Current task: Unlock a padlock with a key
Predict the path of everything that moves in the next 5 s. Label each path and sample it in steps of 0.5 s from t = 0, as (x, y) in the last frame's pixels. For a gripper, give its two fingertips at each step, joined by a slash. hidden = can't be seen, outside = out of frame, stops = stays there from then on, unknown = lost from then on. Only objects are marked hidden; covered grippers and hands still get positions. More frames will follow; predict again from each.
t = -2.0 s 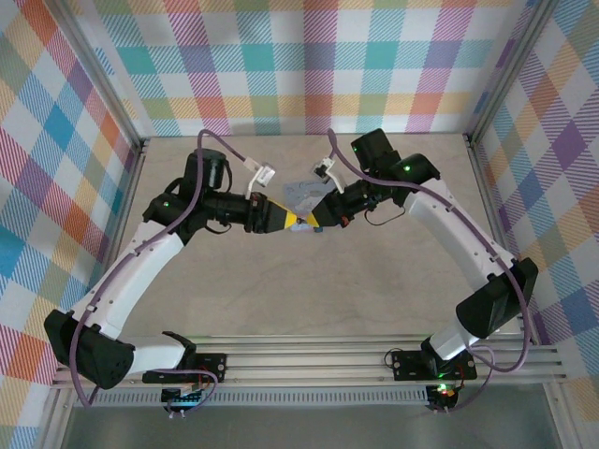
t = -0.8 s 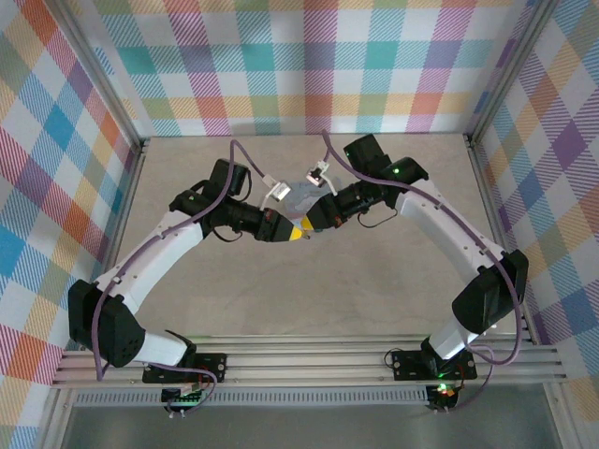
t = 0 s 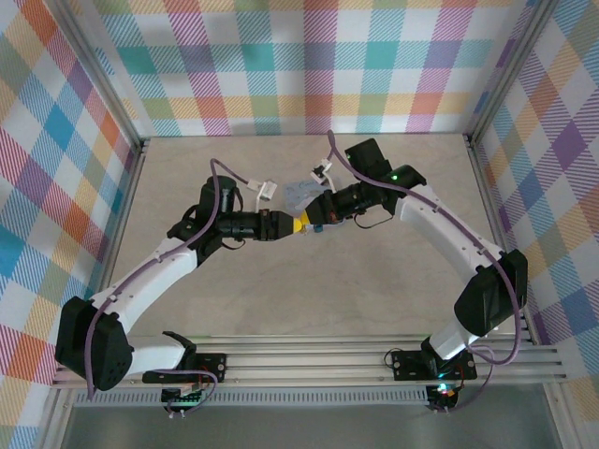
small metal keys on a ring: (303, 228) (309, 223) (311, 223) (312, 223) (312, 222) (312, 219) (313, 218) (313, 218) (313, 218) (314, 216) (313, 210)
robot's left gripper: (296, 224)/(302, 225) (302, 222)/(307, 223) (304, 225)/(308, 226) (307, 226)/(307, 226) (307, 225)/(307, 225) (307, 222)/(307, 222) (308, 220)/(308, 220) (308, 220)/(308, 220) (308, 219)/(308, 219) (301, 217)/(307, 217) (295, 210)/(303, 210)
robot's right gripper: (304, 218)/(304, 217) (307, 213)/(307, 213) (307, 213)/(308, 213) (310, 211)/(310, 211) (310, 206)/(318, 209) (316, 202)/(320, 205) (312, 205)/(317, 208) (313, 206)/(313, 207) (312, 205)/(313, 205) (319, 202)/(319, 202) (321, 201)/(322, 201)

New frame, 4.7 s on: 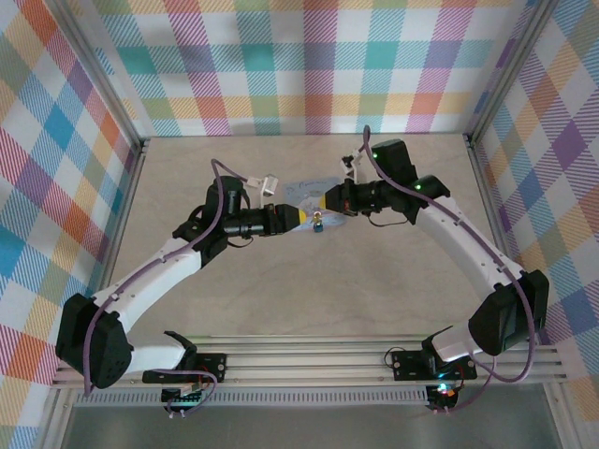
small metal keys on a ring: (314, 215) (312, 207) (310, 198) (310, 196) (309, 196) (309, 195) (310, 194) (312, 194) (312, 198) stops
robot's left gripper: (297, 216)/(305, 216) (296, 206)/(303, 206) (298, 198)/(304, 199) (303, 189)/(306, 188) (302, 196)/(304, 194) (302, 196)/(304, 194) (307, 197)/(309, 195) (308, 192)/(308, 192) (307, 201)/(307, 201) stops
robot's right gripper: (322, 202)/(322, 202) (323, 189)/(323, 189) (316, 184)/(317, 184) (314, 179)/(314, 179) (314, 182)/(314, 182) (314, 180)/(315, 180) (314, 179)/(314, 179) (314, 181)/(315, 181) (312, 183)/(316, 184) (310, 192)/(315, 193) (311, 193)/(311, 193)

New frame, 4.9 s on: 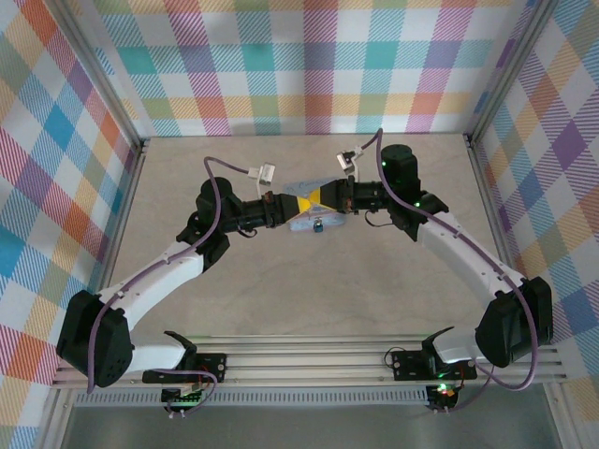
small metal keys on a ring: (313, 203) (313, 200) (313, 198) (312, 201) (311, 208) (294, 225) (280, 237) (271, 244) (265, 249) (271, 251) (285, 250)
robot's left gripper: (310, 203)/(310, 203) (308, 197)/(309, 195) (308, 197)/(308, 196) (308, 199)/(309, 198) (307, 207)/(307, 207) (290, 225)/(290, 225) (274, 237)/(275, 237) (268, 242)/(268, 242) (261, 248)/(261, 248) (265, 252)/(265, 252) (283, 250)/(284, 250)
robot's right gripper: (311, 195)/(311, 195) (311, 190)/(311, 190) (313, 187)/(313, 188) (313, 187)/(314, 188) (313, 190)/(318, 193) (318, 206)/(331, 208) (312, 223)/(329, 222) (316, 221)/(330, 219) (316, 219)/(326, 218) (317, 220)/(323, 218) (320, 218)/(326, 218)

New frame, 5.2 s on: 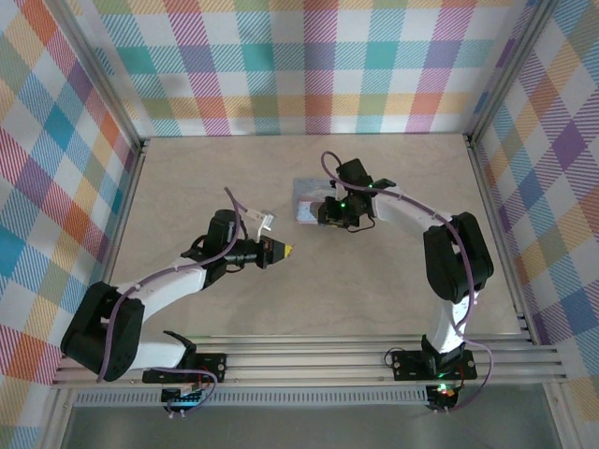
small metal keys on a ring: (291, 249) (299, 239) (303, 232) (307, 225) (308, 226) (310, 226) (310, 226) (312, 226) (313, 227) (315, 229) (316, 232)
robot's left gripper: (289, 245)/(289, 246) (297, 236)/(297, 236) (301, 230)/(301, 230) (304, 225)/(304, 225) (307, 226)/(307, 226) (308, 226)/(308, 226) (309, 225)/(309, 225) (313, 225)/(313, 225) (315, 226)/(315, 226) stops

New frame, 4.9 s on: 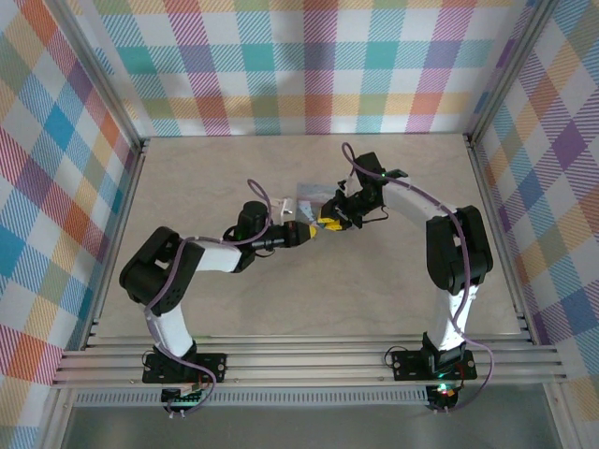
small metal keys on a ring: (316, 232) (317, 232) (318, 232) (319, 229) (322, 229) (324, 232) (324, 233) (317, 252) (316, 265) stops
robot's left gripper: (316, 229)/(316, 229) (317, 226)/(317, 226) (319, 227)/(319, 227) (321, 223)/(321, 223) (322, 226)/(322, 226) (325, 228)/(325, 228) (325, 222)/(325, 222) (324, 221)/(326, 220) (317, 212)/(321, 212) (298, 237)/(302, 237) (294, 253)/(299, 255)
robot's right gripper: (320, 220)/(325, 223) (321, 217)/(325, 220) (322, 218)/(326, 221) (326, 215)/(330, 218) (325, 217)/(330, 220) (327, 220)/(331, 223) (328, 217)/(332, 220) (327, 216)/(332, 219) (325, 217)/(329, 221) (323, 228)/(328, 230) (318, 232)/(331, 236)

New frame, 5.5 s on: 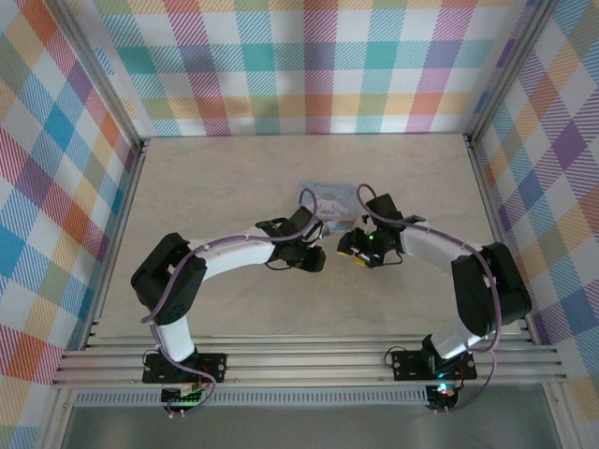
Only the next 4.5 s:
small metal keys on a ring: hidden hidden hidden (278, 265) (278, 265) (282, 260) (279, 263) (288, 245) (296, 230) (303, 231)
robot's left gripper: (315, 261)/(321, 263) (319, 265)/(321, 266) (290, 249)/(298, 251) (265, 257)/(275, 255) (268, 261)/(276, 259) (274, 253)/(282, 250) (276, 257)/(279, 257) (280, 251)/(280, 251) (294, 223)/(295, 223) (302, 223)/(302, 224)
robot's right gripper: (341, 249)/(355, 256) (347, 257)/(360, 264) (346, 257)/(359, 263) (336, 255)/(349, 258) (335, 256)/(348, 260) (333, 253)/(346, 257) (333, 253)/(346, 257) (336, 239)/(347, 244) (324, 203)/(331, 207) (308, 208)/(313, 210)

